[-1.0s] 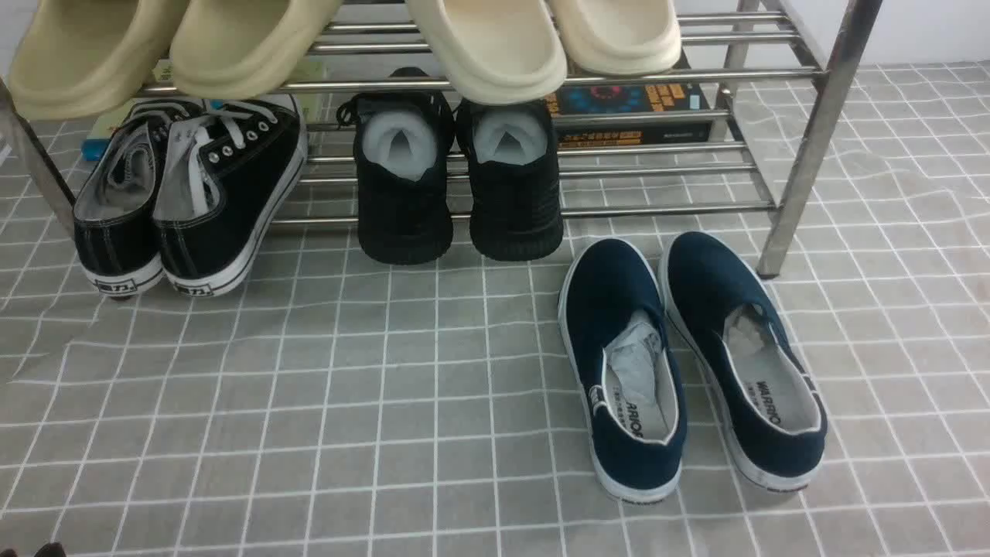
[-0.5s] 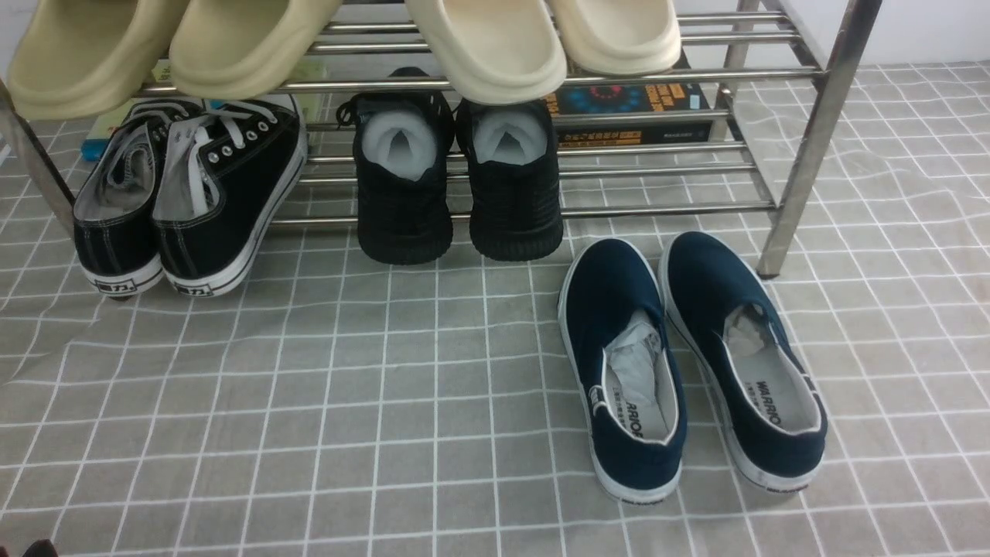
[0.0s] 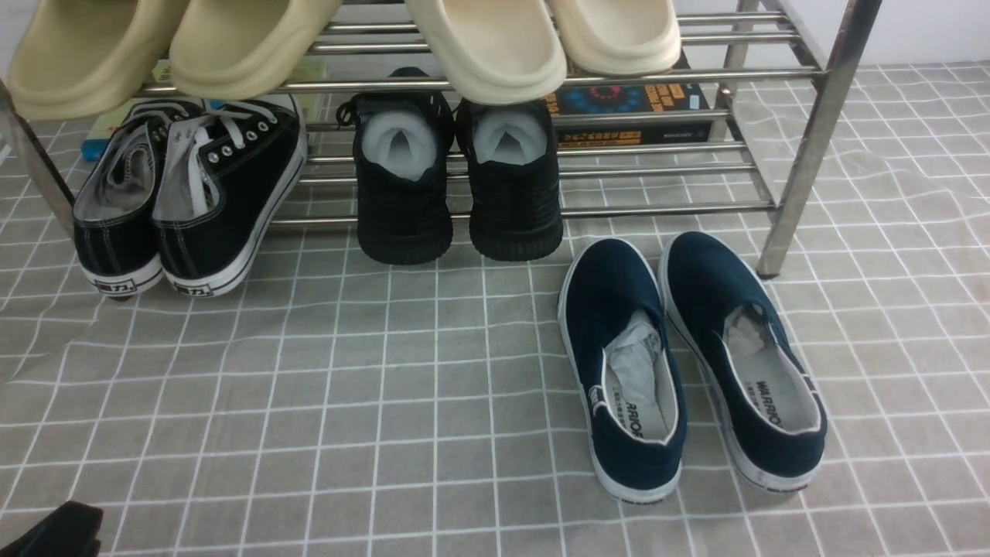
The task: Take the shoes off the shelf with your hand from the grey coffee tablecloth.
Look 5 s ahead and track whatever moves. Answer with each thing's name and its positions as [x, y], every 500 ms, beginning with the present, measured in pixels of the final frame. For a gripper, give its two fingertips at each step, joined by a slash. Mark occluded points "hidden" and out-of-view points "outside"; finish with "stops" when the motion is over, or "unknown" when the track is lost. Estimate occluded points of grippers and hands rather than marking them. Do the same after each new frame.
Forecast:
black canvas sneaker with white laces: [131, 193] [131, 193] [131, 193] [131, 193] [131, 193] [136, 198] [123, 229] [98, 303] [95, 398] [101, 420] [102, 421]
black canvas sneaker with white laces: [226, 190] [226, 190] [226, 190] [226, 190] [226, 190] [228, 192] [234, 205] [239, 219] stops
robot's left gripper: [83, 546]/[84, 519] [34, 471]/[34, 471] [63, 270]/[91, 238] [31, 250]/[64, 185] [78, 253]/[108, 194] [87, 282]/[116, 237] [44, 294]/[48, 289] [26, 381]/[31, 377] [3, 499]/[9, 493] outside/[33, 444] [65, 275]/[126, 248]

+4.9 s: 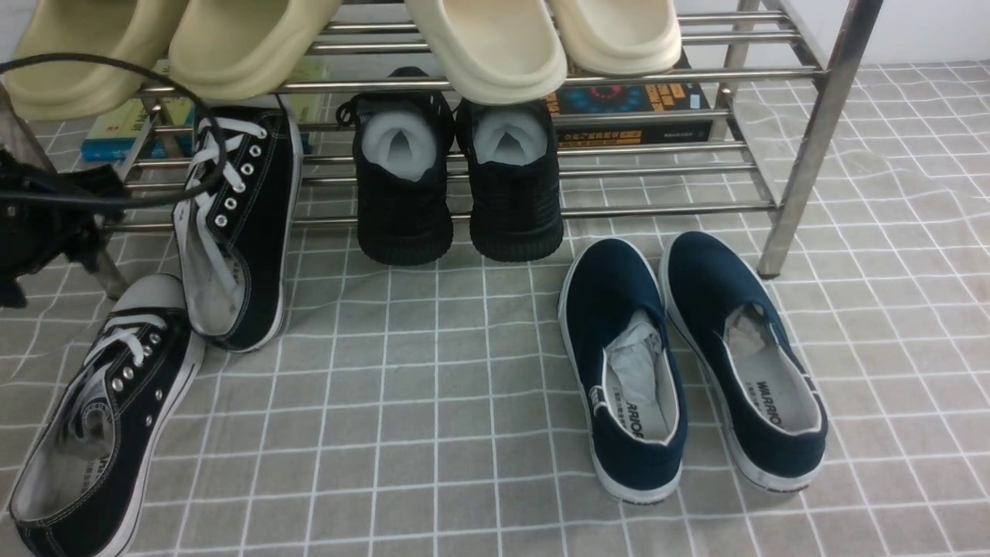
black canvas sneaker with white laces: [240, 221] [240, 221] [240, 221] [215, 282] [227, 369] [243, 414] stops
robot's left gripper: [17, 295]/[84, 265] [154, 278]/[205, 256] [193, 277]/[203, 274] [150, 304]/[151, 304] [187, 418]/[189, 418] [189, 431]/[192, 430] [99, 351]/[144, 348] [67, 424]/[68, 424] [66, 487]/[67, 487] outside outside

